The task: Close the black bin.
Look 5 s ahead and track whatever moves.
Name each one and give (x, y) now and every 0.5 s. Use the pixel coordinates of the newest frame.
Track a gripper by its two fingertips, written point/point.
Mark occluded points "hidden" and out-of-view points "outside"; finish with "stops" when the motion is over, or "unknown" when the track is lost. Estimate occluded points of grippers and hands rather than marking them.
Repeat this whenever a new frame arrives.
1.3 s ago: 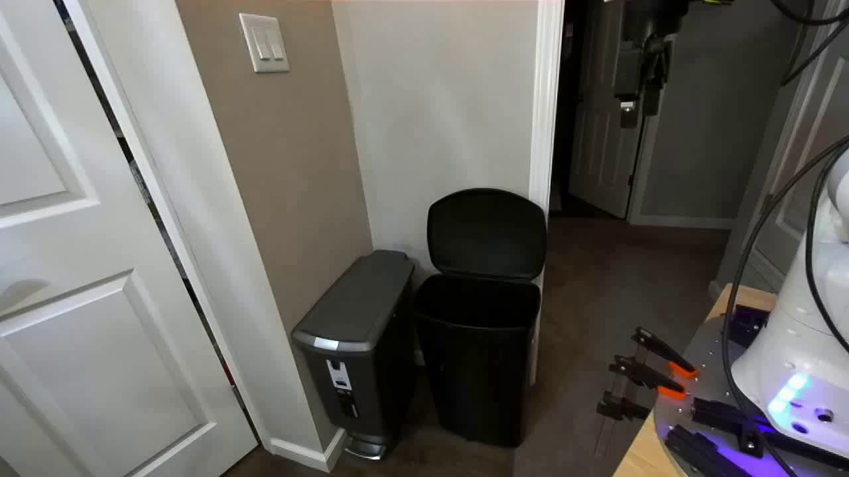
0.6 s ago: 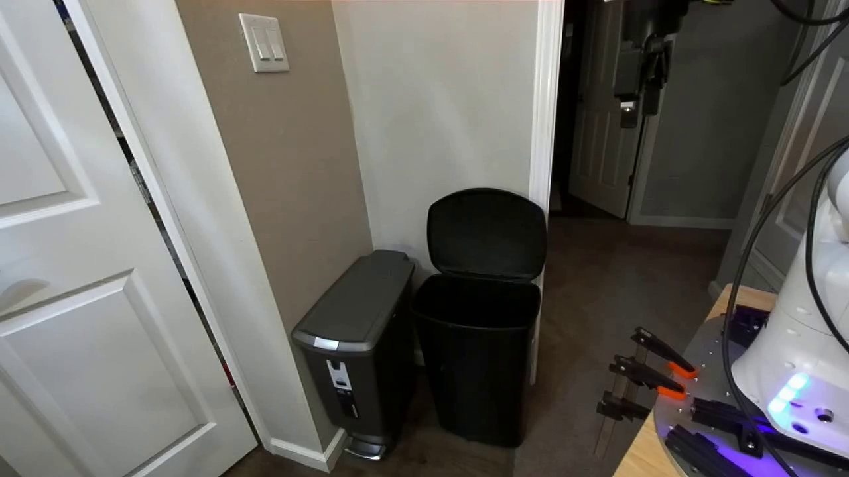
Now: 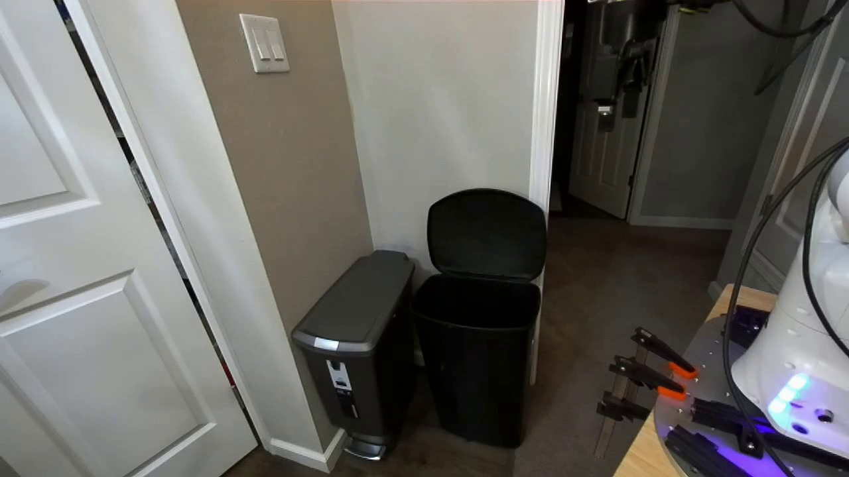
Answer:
gripper: (629, 117)/(606, 130) (540, 135)/(515, 153) (487, 132)/(465, 151) (477, 135)/(455, 153) (482, 134)/(459, 151) (481, 133)/(457, 147) (474, 143)/(452, 156) (473, 152)/(451, 163) (472, 151)/(450, 163) (475, 157)/(453, 170) (477, 175)/(458, 188)

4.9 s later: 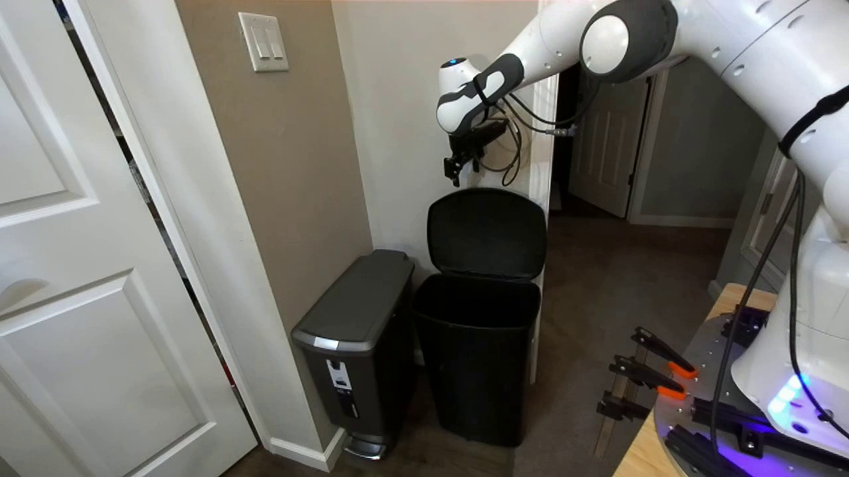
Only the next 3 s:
black bin lid: (487, 235) (487, 235) (487, 235) (486, 236) (484, 239) (480, 267) (476, 301)
gripper: (477, 173)/(458, 186) (474, 182)/(458, 195) (471, 192)/(457, 207) (474, 193)/(461, 207) (478, 196)/(461, 202) (483, 194)/(462, 192) (480, 194)/(456, 187)

